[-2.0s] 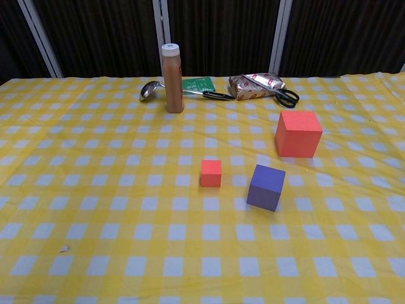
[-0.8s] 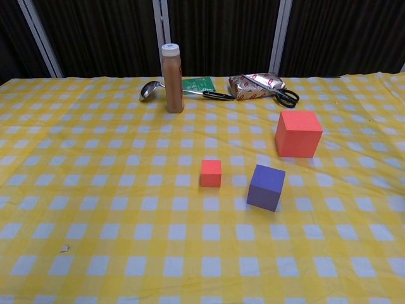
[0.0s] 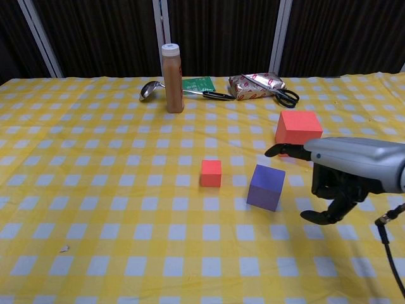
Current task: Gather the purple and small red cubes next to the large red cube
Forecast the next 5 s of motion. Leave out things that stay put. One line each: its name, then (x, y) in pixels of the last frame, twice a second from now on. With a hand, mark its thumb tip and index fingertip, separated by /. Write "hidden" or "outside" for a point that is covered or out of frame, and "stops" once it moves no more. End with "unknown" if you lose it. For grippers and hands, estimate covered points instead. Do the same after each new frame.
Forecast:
purple cube: (266, 187) (266, 187) (266, 187) (266, 188) (266, 190) (260, 198) (258, 199) (258, 200) (259, 201) (240, 154) (230, 132)
right robot hand: (301, 215)/(266, 155) (271, 199)/(246, 144) (268, 206)/(249, 167) (268, 201)/(247, 155) (287, 207)/(266, 170) (273, 219)/(250, 180) (264, 219)/(244, 182) (255, 218)/(238, 186) (252, 215)/(240, 191) (233, 166)/(223, 143) (220, 141)/(216, 118)

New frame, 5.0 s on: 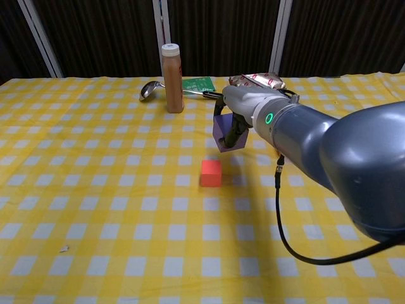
purple cube: (230, 132) (245, 130) (254, 129) (267, 132) (271, 137) (266, 137) stops
right robot hand: (220, 141)/(216, 118) (234, 137)/(232, 117) (243, 136)/(241, 116) (254, 139)/(254, 119) (258, 144)/(257, 124) (255, 143)/(249, 111) (239, 140)/(229, 105) (235, 153)/(220, 117) (248, 142)/(236, 102) (257, 146)/(246, 112) (262, 147)/(255, 123)

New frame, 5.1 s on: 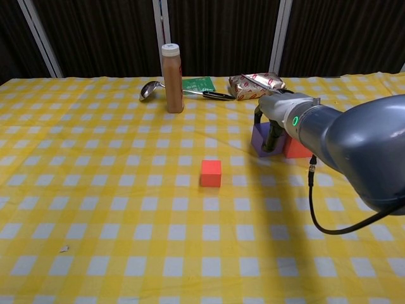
small red cube: (211, 174) (211, 174) (211, 174) (211, 174) (211, 174) (211, 174) (209, 172) (209, 170) (213, 171) (212, 170) (209, 166)
right robot hand: (263, 146)/(256, 125) (264, 148)/(257, 127) (266, 149)/(260, 127) (260, 152)/(250, 112) (245, 146)/(230, 107) (230, 178)/(216, 141) (219, 187)/(210, 160) (210, 183)/(203, 156) (208, 182)/(200, 155) (208, 181)/(202, 155) (204, 175)/(202, 154)

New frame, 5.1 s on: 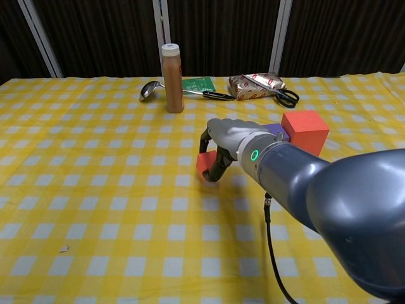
small red cube: (208, 165) (213, 144) (223, 142) (232, 143) (239, 146) (240, 147) (239, 146) (239, 146) (239, 146) (246, 145) (254, 144)
right robot hand: (204, 174)/(202, 154) (208, 153)/(208, 135) (219, 150)/(218, 133) (227, 151)/(226, 135) (234, 155)/(233, 138) (235, 155)/(232, 134) (234, 156)/(227, 127) (236, 172)/(226, 140) (231, 183)/(221, 150) (240, 183)/(231, 150) (247, 178)/(239, 147)

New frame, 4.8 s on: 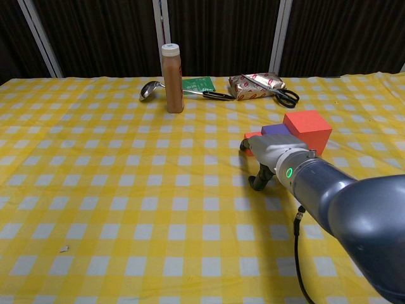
small red cube: (254, 144) hidden (255, 144) (255, 144) (257, 145) (257, 146) (258, 147) (258, 148) (259, 150) stops
right robot hand: (250, 179)/(242, 149) (242, 177)/(233, 143) (244, 169)/(235, 133) (250, 164)/(242, 133) (252, 165)/(245, 138) (253, 166)/(246, 139) (254, 167)/(246, 140) (256, 169)/(247, 141) (257, 170)/(248, 142) (256, 172)/(247, 141) (255, 175)/(245, 139)

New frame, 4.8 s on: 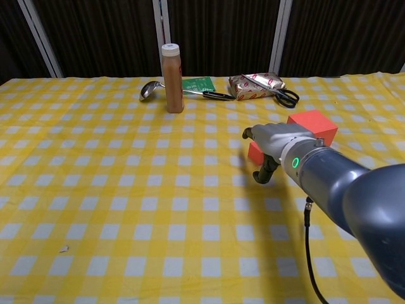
small red cube: (260, 151) (260, 151) (263, 152) (263, 153) (265, 153) (265, 153) (265, 153) (267, 153) stops
right robot hand: (254, 174)/(244, 138) (257, 176)/(246, 139) (264, 179)/(252, 143) (263, 181)/(251, 144) (266, 180)/(254, 143) (262, 187)/(247, 147) (264, 197)/(248, 154) (272, 198)/(257, 158) (268, 201)/(252, 157) outside outside

